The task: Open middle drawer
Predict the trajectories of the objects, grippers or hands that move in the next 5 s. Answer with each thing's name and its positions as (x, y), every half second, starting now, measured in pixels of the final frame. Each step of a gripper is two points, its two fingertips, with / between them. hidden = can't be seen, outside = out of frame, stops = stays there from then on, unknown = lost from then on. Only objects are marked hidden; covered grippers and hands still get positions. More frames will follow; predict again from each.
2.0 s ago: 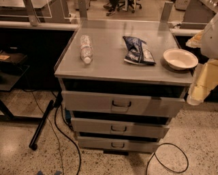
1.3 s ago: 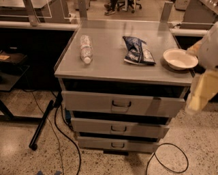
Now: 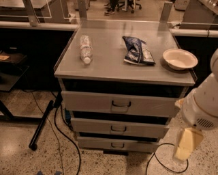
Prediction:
robot gripper: (176, 104)/(177, 161) (163, 121)/(166, 171) (158, 128)/(159, 174) (155, 132)/(155, 174) (154, 132)/(150, 172) (151, 132)/(145, 169) (146, 134)/(139, 165) (147, 130)/(138, 159) (149, 127)/(139, 155) (149, 126)/(139, 152) (147, 122)/(137, 148)

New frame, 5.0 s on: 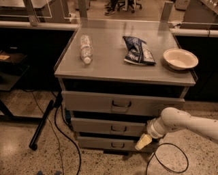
gray drawer with metal handle: (119, 126) (119, 126) (119, 128) (119, 129) (119, 131) (119, 133) (119, 135) (119, 136) (119, 137) stops
robot gripper: (147, 122)/(137, 148) (146, 122)/(135, 148) (144, 124)/(135, 148) (143, 127)/(135, 148) (142, 130)/(136, 149) (139, 133)/(138, 143) (138, 136)/(138, 144) (138, 138)/(139, 145) (139, 141)/(140, 147) (141, 145)/(142, 151) (147, 156)/(147, 160)

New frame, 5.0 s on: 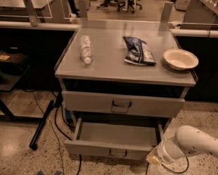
robot gripper: (147, 156)/(147, 160) (147, 156)/(147, 160) (149, 153)/(146, 165) (150, 149)/(144, 169) (149, 147)/(143, 170) (149, 145)/(143, 171) (152, 144)/(144, 172) (159, 149)/(152, 174) (160, 149)/(153, 174) (159, 148)/(151, 174) (153, 145)/(145, 174)

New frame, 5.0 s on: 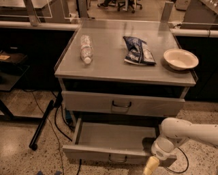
robot gripper: (153, 145)/(145, 174) (160, 150)/(155, 174) (162, 150)/(158, 174) (161, 148)/(156, 174) (156, 142)/(150, 174) (156, 144)/(150, 174) (153, 148)/(150, 174) (157, 150)/(152, 174) (158, 150)/(152, 174) (155, 151)/(150, 174) (155, 153)/(150, 174)

